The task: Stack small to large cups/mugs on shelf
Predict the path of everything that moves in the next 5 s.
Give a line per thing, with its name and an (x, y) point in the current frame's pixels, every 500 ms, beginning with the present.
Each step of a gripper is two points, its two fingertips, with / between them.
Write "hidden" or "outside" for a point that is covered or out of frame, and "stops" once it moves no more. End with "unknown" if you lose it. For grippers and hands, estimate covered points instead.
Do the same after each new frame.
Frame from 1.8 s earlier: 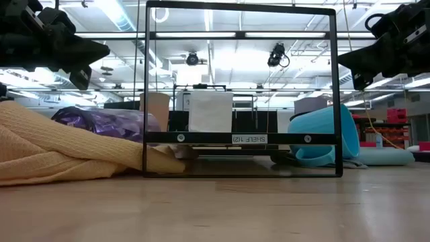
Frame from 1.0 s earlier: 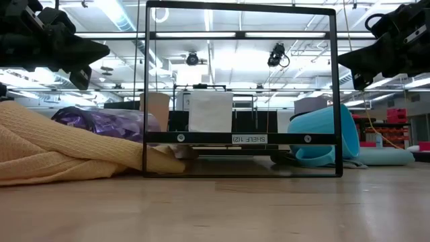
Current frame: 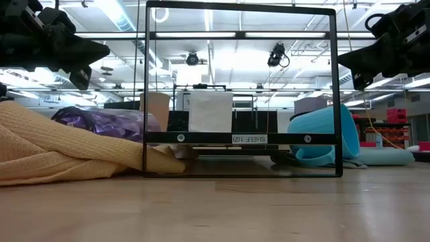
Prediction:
robot's right gripper: (337, 61)/(336, 62) (337, 61)/(336, 62) (337, 61)/(336, 62) (337, 61)/(336, 62) (337, 61)/(336, 62) (337, 61)/(336, 62) (337, 61)/(336, 62) (337, 61)/(336, 62) (345, 3)/(344, 4) outside outside

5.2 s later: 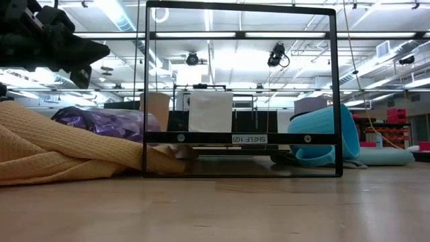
robot's left gripper: (109, 53)/(108, 51) outside outside outside outside outside outside outside outside outside outside

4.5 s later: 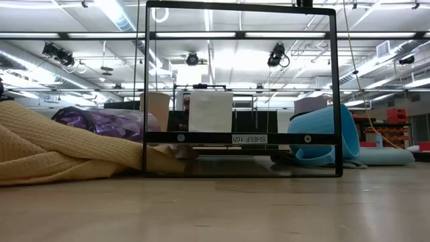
robot's left gripper: outside outside outside (190, 12)/(189, 10) (191, 17)/(192, 16) (171, 30)/(170, 28) (160, 35)/(158, 29) (149, 52)/(150, 47) (151, 95)/(149, 91) (146, 96)/(144, 86) (149, 121)/(146, 115)

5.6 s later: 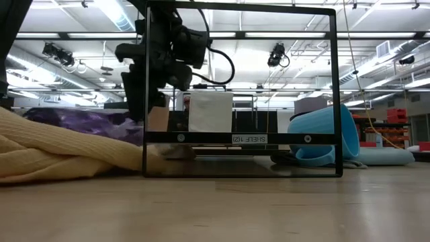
purple translucent tumbler: (87, 132) (76, 129) (82, 121) (128, 85) (177, 51) (214, 24) (208, 31) (202, 41) (197, 44) (205, 47) (204, 56)
yellow waffle towel: (62, 150) (56, 150) (53, 151) (56, 150) stops
robot's left gripper: (134, 124)/(130, 118) (120, 118)/(119, 116) (131, 99)/(131, 99) (160, 51)/(160, 50) outside outside outside (210, 13)/(211, 13) outside outside (227, 10)/(227, 10)

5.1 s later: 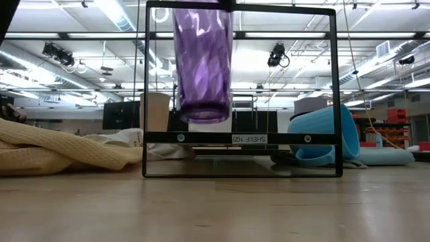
purple translucent tumbler: (204, 58) (199, 60) (199, 65) stops
robot's left gripper: (224, 13)/(225, 13) (223, 13)/(223, 13) (225, 23)/(226, 23) (224, 24)/(230, 22) (218, 27)/(236, 20) (224, 6)/outside outside (209, 14)/(216, 10) (185, 50)/(190, 48) (182, 62)/(186, 60) (166, 30)/(167, 29)

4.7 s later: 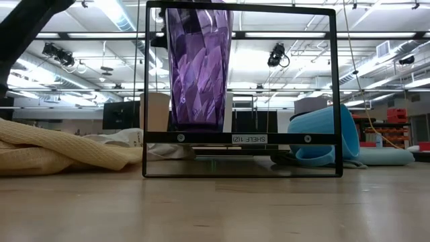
robot's left gripper: (177, 65)/(180, 64) outside (138, 45)/(139, 44) (160, 57)/(163, 53) (149, 80)/(152, 78) (146, 91)/(150, 90) (148, 91)/(153, 90) (148, 101)/(153, 100) (149, 103)/(152, 102) (148, 102)/(149, 102) (146, 102)/(147, 102)

